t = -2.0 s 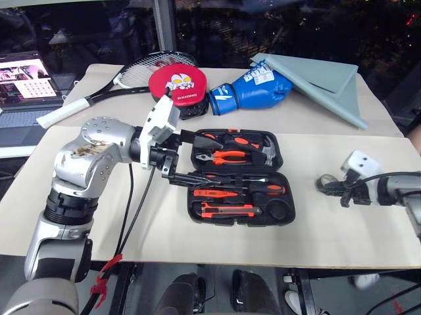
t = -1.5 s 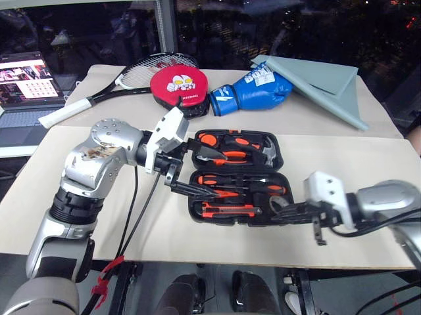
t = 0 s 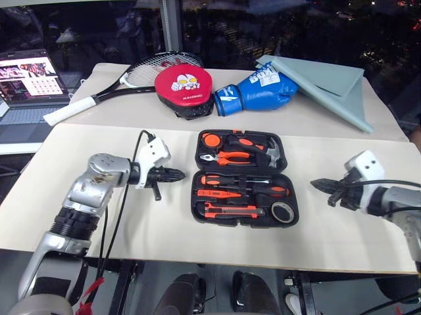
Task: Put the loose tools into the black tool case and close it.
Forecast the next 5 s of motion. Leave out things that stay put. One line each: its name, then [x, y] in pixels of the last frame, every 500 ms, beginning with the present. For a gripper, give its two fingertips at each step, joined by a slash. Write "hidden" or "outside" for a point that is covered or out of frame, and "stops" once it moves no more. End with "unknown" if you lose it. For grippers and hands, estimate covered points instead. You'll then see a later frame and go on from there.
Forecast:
black tool case: [244, 180] [244, 180] [241, 190] [233, 201] [234, 203] [234, 203] [233, 201] [233, 198] [238, 184] [243, 167] [245, 169]
black tape roll: [283, 213] [284, 213] [287, 220] [275, 239] [274, 243] [274, 243] [274, 242] [273, 240] [277, 226] [280, 210] [276, 214]
left gripper: [185, 177]/[185, 174] [193, 189]/[193, 186] [185, 206]/[185, 203] [173, 222]/[172, 219] [183, 186]/[176, 179] [195, 172]/[188, 171] [197, 170]/[190, 171] [197, 168]/[189, 171] [200, 160]/[193, 161] [201, 148]/[195, 148] [199, 151]/[195, 148]
right gripper: [310, 183]/[311, 181] [295, 193]/[295, 190] [297, 209]/[297, 205] [293, 223]/[293, 221] [292, 195]/[302, 189] [279, 187]/[287, 185] [276, 184]/[282, 184] [276, 181]/[282, 183] [279, 170]/[286, 171] [284, 156]/[289, 156] [288, 163]/[292, 162]

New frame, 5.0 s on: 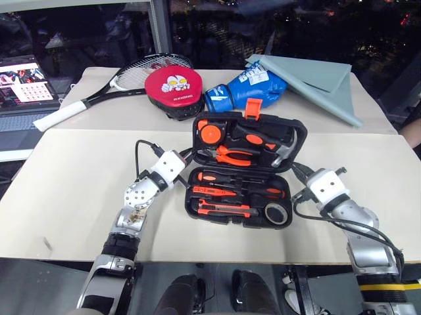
black tool case: [245, 169] [244, 175] [237, 180] [238, 189] [239, 189] [240, 189] [240, 188] [242, 184] [247, 168] [247, 167] [241, 183]
black tape roll: [276, 214] [271, 222] [261, 230] [266, 228] [268, 230] [269, 231] [271, 231] [276, 226] [285, 211] [278, 213] hidden
left gripper: [199, 151]/[195, 148] [197, 154]/[194, 150] [193, 167]/[179, 149] [172, 175]/[152, 156] [187, 166]/[171, 156] [202, 158]/[191, 156] [210, 153]/[203, 155] [210, 153]/[203, 155] [207, 150]/[201, 152] [202, 150]/[198, 148] [190, 161]/[181, 153]
right gripper: [288, 163]/[292, 162] [289, 173]/[294, 172] [280, 197]/[292, 181] [305, 201]/[331, 180] [298, 193]/[316, 180] [291, 184]/[302, 180] [286, 178]/[294, 180] [287, 172]/[295, 175] [290, 155]/[296, 155] [291, 161]/[295, 160] [293, 196]/[300, 186]

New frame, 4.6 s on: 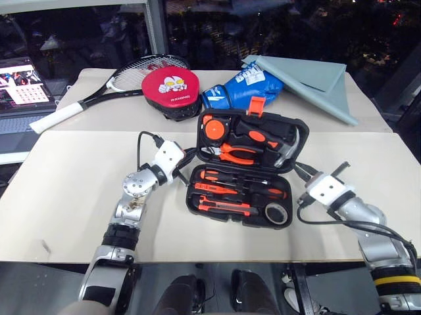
black tool case: [247, 167] [240, 187] [237, 202] [242, 203] [245, 201] [251, 203] stops
left gripper: [201, 150]/[197, 148] [188, 164]/[177, 154] [170, 175]/[150, 156] [177, 162]/[166, 149] [204, 166]/[202, 162] [203, 202]/[204, 199] [229, 171]/[230, 168] [247, 196]/[249, 194] [250, 193]/[250, 191] stops
right gripper: [291, 164]/[295, 162] [293, 204]/[301, 192] [307, 259]/[316, 235] [301, 252]/[305, 242] [273, 242]/[275, 238] [284, 211]/[285, 208] [299, 238]/[301, 235] [283, 236]/[284, 234] [285, 232]/[286, 230] [298, 234]/[300, 232] [290, 228]/[291, 226]

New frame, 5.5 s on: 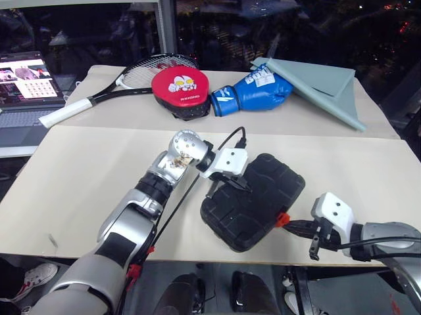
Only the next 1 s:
right gripper: [282, 226]/[282, 224] [272, 228]/[273, 226] [274, 222]/[276, 220]

